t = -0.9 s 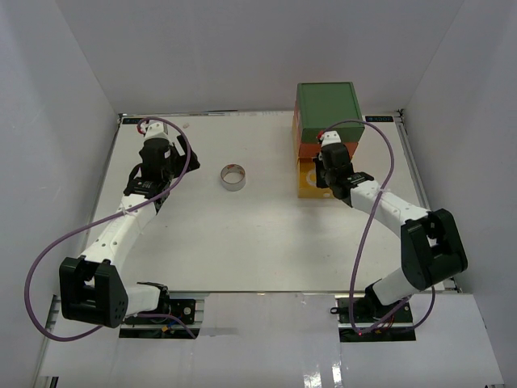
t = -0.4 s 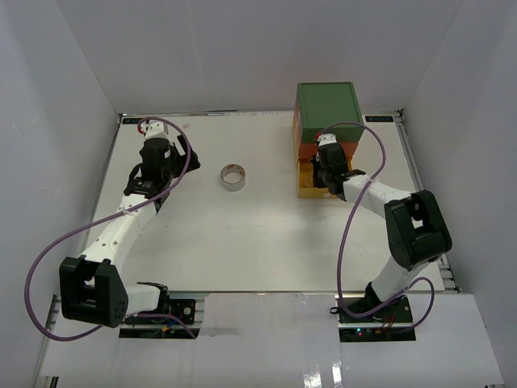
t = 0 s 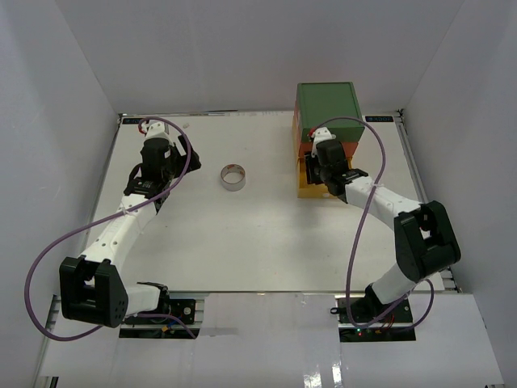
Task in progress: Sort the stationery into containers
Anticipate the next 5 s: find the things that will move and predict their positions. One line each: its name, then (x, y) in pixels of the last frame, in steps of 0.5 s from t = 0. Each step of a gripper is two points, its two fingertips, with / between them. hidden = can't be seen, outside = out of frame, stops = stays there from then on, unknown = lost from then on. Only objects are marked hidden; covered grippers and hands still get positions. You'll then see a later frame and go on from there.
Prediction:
large clear tape roll: (233, 177) (233, 177) hidden hidden hidden hidden hidden hidden (327, 177) stops
robot's right gripper: (307, 173)/(317, 170) (243, 168)/(253, 156) (223, 189)/(229, 177) (228, 190)/(230, 186) (243, 190)/(243, 189) (295, 170)/(296, 169) (320, 171)/(321, 170) (320, 173)/(324, 172) (325, 166)/(334, 163) (323, 184)/(339, 183) (322, 201)/(333, 204)

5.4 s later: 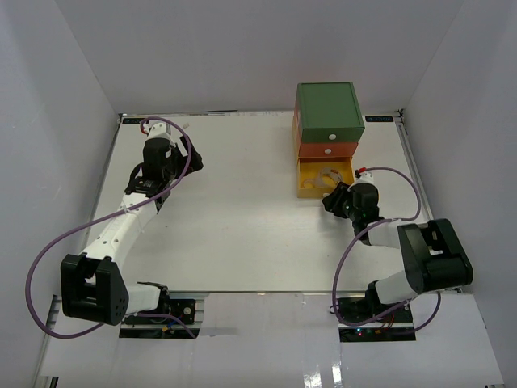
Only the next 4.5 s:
large clear tape roll: (327, 177) (327, 167) (326, 161) hidden hidden hidden hidden hidden hidden hidden
small clear tape roll: (309, 183) (309, 173) (308, 167) hidden hidden hidden hidden hidden hidden hidden
yellow drawer: (325, 177) (324, 168) (323, 162) (322, 157) (322, 154) stops
robot's left gripper: (175, 164)/(199, 156) (175, 165)/(199, 157) (175, 165)/(199, 157) (175, 165)/(199, 158) (175, 165)/(199, 158) (175, 166)/(199, 158) (175, 166)/(199, 158) (167, 147)/(194, 141) (138, 163)/(168, 159) (141, 175)/(170, 170)
robot's right gripper: (324, 199)/(333, 202) (323, 179)/(331, 182) (321, 174)/(329, 177) (319, 164)/(329, 168) (318, 160)/(328, 165) (316, 159)/(328, 164) (330, 162)/(349, 166) (385, 138)/(418, 142) (417, 172)/(457, 177) (419, 182)/(461, 186)

